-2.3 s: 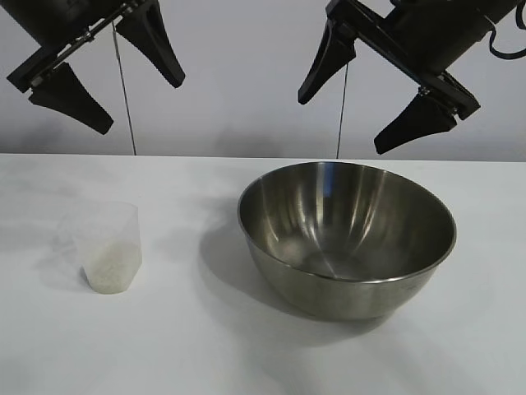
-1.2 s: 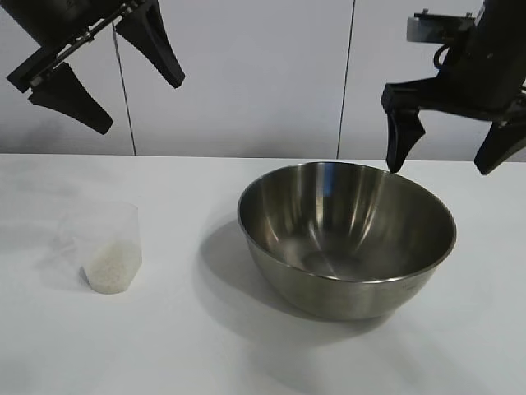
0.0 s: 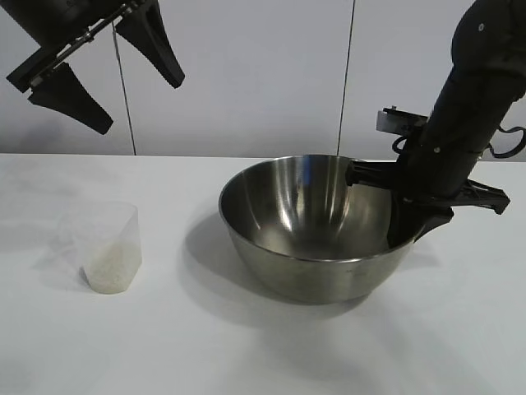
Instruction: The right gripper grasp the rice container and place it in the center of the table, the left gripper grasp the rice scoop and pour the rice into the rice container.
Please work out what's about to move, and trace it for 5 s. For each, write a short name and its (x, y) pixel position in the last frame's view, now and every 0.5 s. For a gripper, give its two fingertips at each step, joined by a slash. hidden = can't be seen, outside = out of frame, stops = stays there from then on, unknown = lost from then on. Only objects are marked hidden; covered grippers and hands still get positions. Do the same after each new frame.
stainless steel bowl: (321, 228) (319, 214) (280, 223) (227, 251) (222, 257) stops
right gripper: (394, 244)/(408, 241) (391, 230)/(405, 230) (358, 234)/(373, 234) (314, 254)/(329, 252) (288, 251)/(335, 257) (296, 156)/(367, 162) (382, 65)/(463, 76) outside outside outside outside

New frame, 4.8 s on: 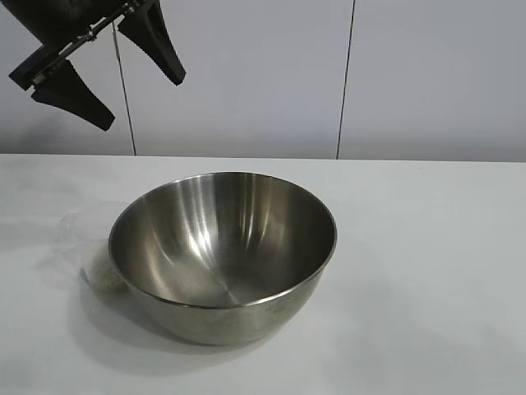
clear plastic rice scoop: (104, 246) (104, 246) (104, 246) (104, 246) (104, 246) (104, 246) (104, 246) (104, 246) (104, 246) (99, 245) (92, 239)
left gripper: (109, 125)/(180, 80) (111, 121)/(180, 77) (110, 103)/(172, 65) (79, 81)/(111, 51) (14, 253)/(41, 209) (29, 290)/(53, 277) (64, 286)/(81, 279) (68, 269)/(84, 263) (69, 251)/(84, 246) (72, 235)/(76, 228) (76, 216)/(66, 208)

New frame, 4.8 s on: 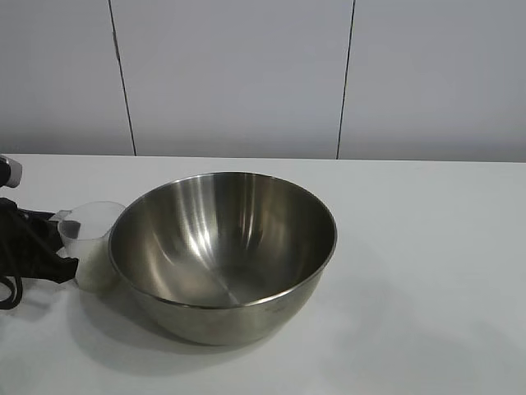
clear plastic rice scoop: (94, 244) (90, 232) (84, 163) (157, 134) (192, 153) (197, 165) (204, 164) (234, 161) (275, 138) (160, 65) (73, 160)
left gripper: (75, 228)/(66, 217) (77, 203)/(66, 197) (70, 131)/(63, 123) (155, 95)/(148, 85) (214, 118)/(218, 110) (226, 146)/(238, 139) (231, 153)/(245, 147) (260, 137)/(274, 130) (286, 95)/(291, 84) (149, 26)/(141, 17) (53, 132)/(43, 120)

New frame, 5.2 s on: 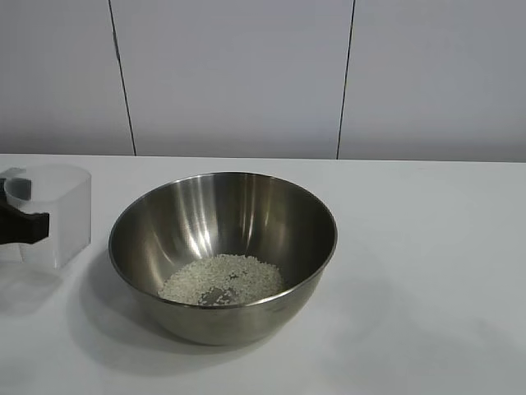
clear plastic rice scoop: (52, 215) (65, 242) (77, 263) (81, 263) stops
left gripper: (28, 190)/(18, 177) (44, 219)/(34, 208) (52, 246)/(45, 236) (31, 271)/(40, 251) (15, 290)/(36, 263) outside outside outside outside outside outside

